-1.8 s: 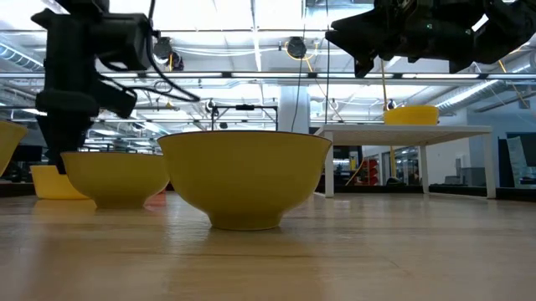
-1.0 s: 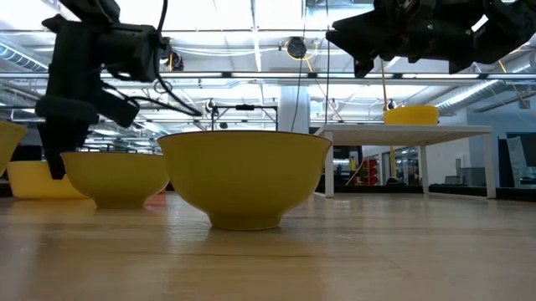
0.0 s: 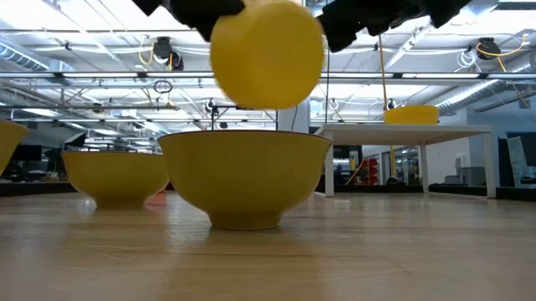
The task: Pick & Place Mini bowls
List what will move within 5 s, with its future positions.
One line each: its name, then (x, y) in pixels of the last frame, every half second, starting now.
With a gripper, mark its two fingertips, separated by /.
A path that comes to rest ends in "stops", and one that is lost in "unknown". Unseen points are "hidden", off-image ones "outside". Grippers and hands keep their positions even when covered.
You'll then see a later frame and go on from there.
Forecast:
yellow mini bowl: (266, 54) (276, 47) (288, 44) (303, 57) (341, 74) (380, 66) (408, 94) (414, 102) (415, 103) (413, 112) (412, 115)
robot's left gripper: (244, 9)/(244, 8) (246, 1)/(246, 1) (247, 3)/(244, 0) (276, 12)/outside (286, 24)/(292, 5) (278, 31)/(290, 16) (276, 33)/(288, 21) (276, 34)/(288, 21) (271, 44)/(282, 35) (261, 61)/(272, 51) (131, 81)/(133, 39)
robot's right gripper: (323, 14)/(311, 26) outside/(310, 12) outside (326, 18)/(326, 18) (343, 69)/(343, 69) (361, 58)/(361, 58) (391, 93)/(391, 93) (393, 98)/(393, 98) (394, 98)/(394, 98) (390, 99)/(397, 97) (388, 98)/(397, 95)

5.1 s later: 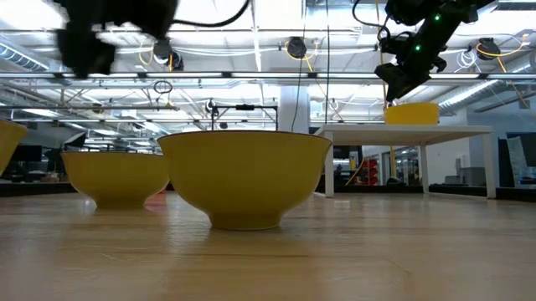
red mini bowl: hidden hidden hidden hidden (178, 17) (216, 23) (270, 78) (301, 129) (299, 168) (300, 186) (300, 186)
robot's left gripper: (84, 84)/(85, 44) outside outside outside outside outside (274, 73)/(274, 73) (276, 157)/(275, 157) (276, 166)/(274, 167) (283, 159)/(280, 160) (261, 72)/(263, 65)
robot's right gripper: (388, 98)/(397, 95) (388, 98)/(397, 95) (389, 98)/(396, 95) (389, 98)/(395, 95) (368, 91)/(373, 90) (338, 39)/(334, 47) (341, 57)/(336, 62) (343, 70)/(339, 73) (344, 73)/(340, 76) (350, 82)/(345, 85) (348, 123)/(344, 126)

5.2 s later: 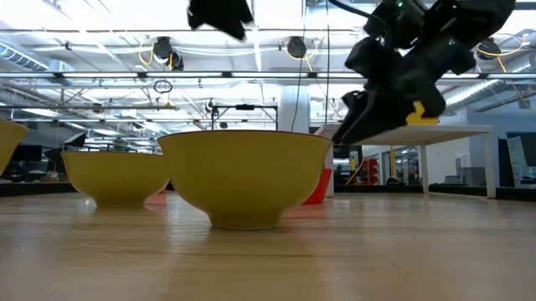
red mini bowl: (300, 186) (299, 186) (309, 174) (312, 74) (337, 100) (342, 119) stops
robot's left gripper: (246, 36)/(250, 20) outside outside outside outside outside (233, 2)/outside (224, 74)/(228, 72) (247, 140)/(249, 142) (246, 176)/(247, 179) (249, 178)/(249, 178)
robot's right gripper: (342, 140)/(335, 140) (321, 176)/(313, 172) (309, 174)/(309, 174) (310, 58)/(310, 58) (327, 97)/(327, 97) (329, 116)/(329, 116) (325, 117)/(327, 117) (329, 70)/(333, 71) (340, 57)/(343, 58) (341, 71)/(345, 73) (338, 64)/(341, 68)

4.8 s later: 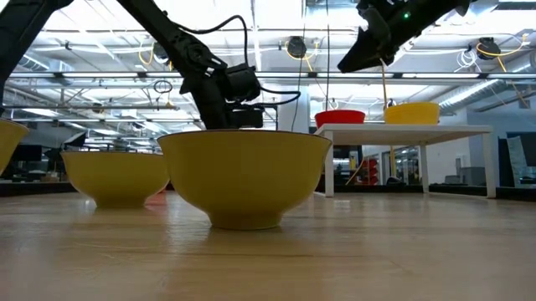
red mini bowl: hidden hidden hidden hidden hidden hidden hidden (286, 185) (300, 99) (316, 70) (331, 94)
robot's left gripper: (247, 179)/(247, 180) (265, 173)/(265, 173) (272, 172)/(272, 172) (276, 173)/(277, 171) (279, 115)/(280, 101) (239, 29)/(237, 6) (235, 17)/outside (234, 22)/(234, 0) (228, 27)/(228, 6) (231, 34)/(231, 18) (232, 42)/(233, 28)
robot's right gripper: (339, 67)/(343, 70) (337, 62)/(340, 66) (332, 68)/(335, 73) (330, 69)/(332, 74) (343, 83)/(344, 87) (334, 116)/(331, 118) (309, 167)/(303, 164) (295, 192)/(289, 186) (291, 103)/(291, 103) (323, 76)/(323, 76) (326, 101)/(326, 101)

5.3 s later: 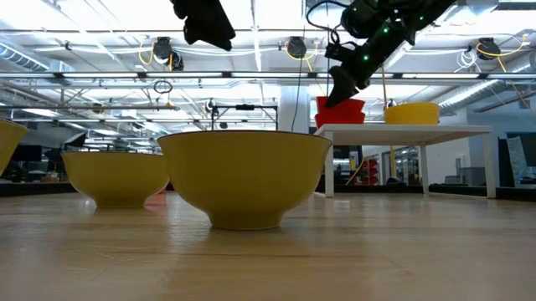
red mini bowl: (147, 181) (147, 181) (147, 181) (147, 181) (147, 181) (147, 181) (148, 181) hidden hidden (284, 143) (309, 172)
robot's left gripper: (232, 48)/(234, 37) (230, 55)/(233, 44) (209, 73)/(213, 69) (173, 124)/(179, 125) (147, 161)/(155, 164) (153, 171)/(161, 172) (148, 186)/(156, 188) (198, 170)/(199, 169) (252, 117)/(252, 116) (299, 142)/(299, 141) (316, 161)/(316, 161)
robot's right gripper: (328, 106)/(328, 106) (328, 108)/(328, 108) (329, 90)/(332, 91) (334, 49)/(337, 52) (333, 48)/(337, 51) (333, 48)/(337, 51) (333, 47)/(337, 51) (334, 52)/(337, 56) (328, 66)/(331, 69) (322, 42)/(323, 49) (325, 39)/(325, 46)

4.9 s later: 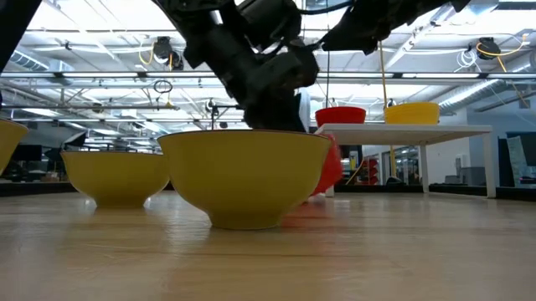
red mini bowl: (308, 167) (311, 184) (312, 186) (312, 186) (318, 180) (324, 173) (317, 80) (338, 82) (344, 92) (343, 101) (342, 110)
robot's left gripper: (317, 156)/(318, 155) (315, 161)/(318, 158) (291, 84)/(294, 65) (246, 23)/outside (240, 28)/(240, 6) (235, 33)/(234, 11) (230, 37)/(229, 16) (233, 42)/(232, 24) (233, 48)/(232, 32) (234, 51)/(234, 36) (234, 51)/(234, 36)
robot's right gripper: (325, 40)/(324, 47) (327, 38)/(326, 46) (338, 60)/(336, 67) (346, 110)/(337, 114) (331, 171)/(321, 167) (324, 186)/(323, 186) (309, 74)/(309, 74) (333, 73)/(333, 73) (329, 104)/(329, 104) (327, 106)/(327, 106) (329, 109)/(330, 109)

